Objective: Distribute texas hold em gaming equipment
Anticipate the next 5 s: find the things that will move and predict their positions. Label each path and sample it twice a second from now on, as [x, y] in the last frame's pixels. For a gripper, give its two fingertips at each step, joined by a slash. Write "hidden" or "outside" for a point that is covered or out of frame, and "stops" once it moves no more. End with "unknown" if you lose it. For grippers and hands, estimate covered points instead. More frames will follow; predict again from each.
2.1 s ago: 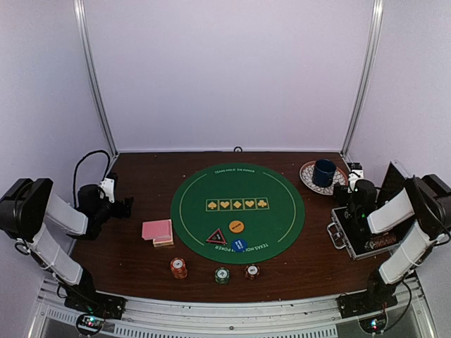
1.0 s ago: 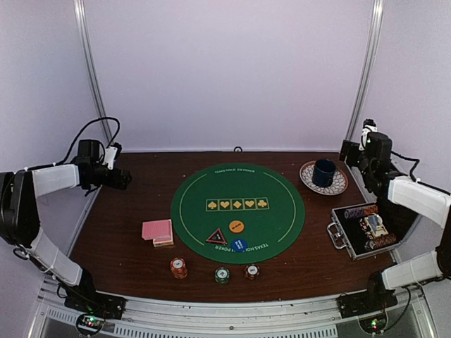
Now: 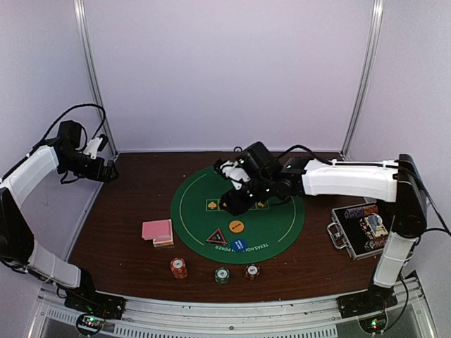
red and black triangular marker: [216, 237] [216, 237] [216, 237] [216, 237] [216, 237] [214, 237] [204, 231] [193, 222] [192, 221] [183, 213] [183, 209]
robot's right gripper: [221, 206]/[234, 196] [211, 238]/[220, 227] [216, 244]/[222, 236] [215, 246]/[222, 237] [219, 248]/[225, 239] [220, 249]/[224, 243] [210, 237]/[212, 235] [200, 229]/[210, 219] [195, 230]/[204, 221] [188, 219]/[193, 215] [186, 215]/[198, 205]

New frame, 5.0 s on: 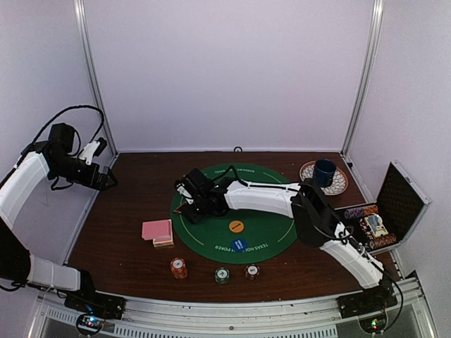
orange round button: [236, 226] hidden hidden hidden hidden hidden hidden hidden hidden [235, 181] [235, 181]
robot's right gripper: [187, 215]/[200, 205] [218, 219]/[235, 206] [232, 233]/[247, 223] [233, 226]/[245, 220] [231, 209]/[242, 204] [234, 187]/[243, 185] [234, 184]/[243, 183] [230, 187]/[246, 183] [227, 224]/[244, 213] [226, 245]/[238, 234] [236, 247]/[246, 238]

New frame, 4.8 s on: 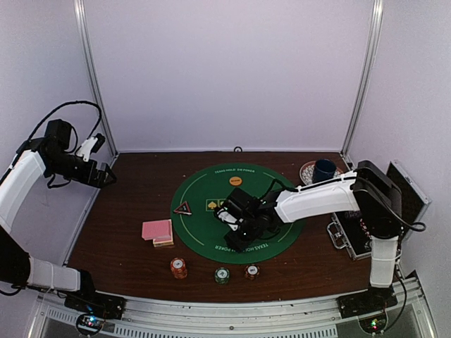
robot's right gripper: [230, 247]/[240, 237] [251, 246]/[259, 238] [260, 243]/[273, 231] [249, 254]/[263, 234] [246, 277]/[257, 257] [246, 279]/[254, 263] [248, 278]/[254, 267] [248, 279]/[254, 266] [249, 277]/[254, 266] [238, 234]/[245, 224] [241, 190]/[249, 186]

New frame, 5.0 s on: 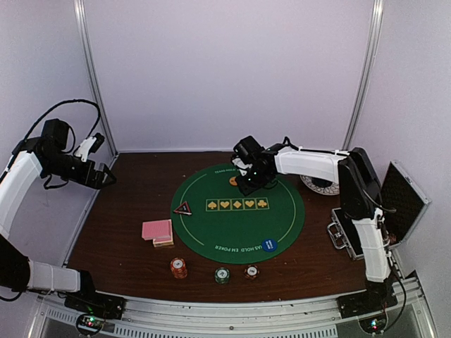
robot's left gripper: [97, 176]/[115, 181] [98, 182]/[116, 187] [96, 186]/[115, 190] [97, 186]/[115, 191] stops
robot's right gripper: [241, 191]/[250, 186] [246, 191]/[254, 187] [244, 186]/[253, 183] [244, 187]/[259, 182] [231, 194]/[250, 183] [239, 274]/[254, 255] [244, 282]/[259, 264] [245, 280]/[257, 266] [247, 278]/[255, 270] [238, 265]/[246, 256] [200, 223]/[208, 217]

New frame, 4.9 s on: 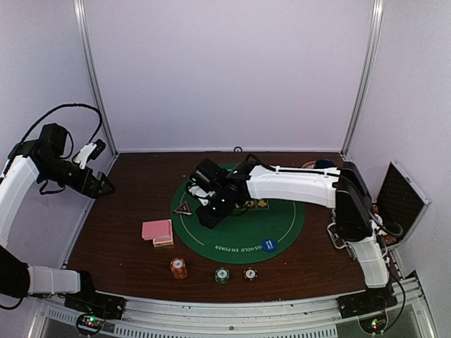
black and red poker chips: [250, 274] [250, 274] [250, 274] [250, 274] hidden hidden hidden hidden hidden hidden [281, 234]
robot's right gripper: [203, 224]/[211, 217] [194, 227]/[202, 221] [193, 230]/[208, 217] [226, 237]/[242, 223] [242, 277]/[257, 260] [241, 284]/[255, 266] [242, 282]/[254, 268] [245, 279]/[253, 270] [244, 269]/[252, 260] [270, 231]/[280, 225] [276, 236]/[285, 231]

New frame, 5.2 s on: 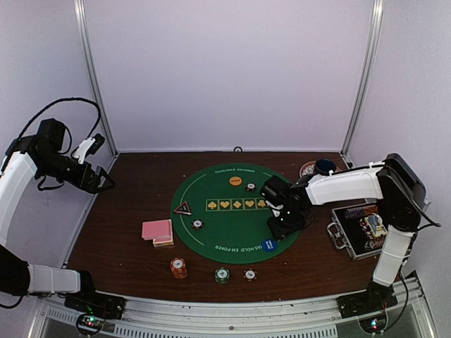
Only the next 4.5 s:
robot's right gripper: [274, 236]/[287, 230] [267, 229]/[285, 219] [220, 271]/[237, 250] [215, 282]/[229, 261] [216, 284]/[228, 268] [218, 281]/[225, 271] [219, 278]/[226, 268] [228, 227]/[237, 219] [251, 190]/[260, 186] [259, 188]/[268, 186]

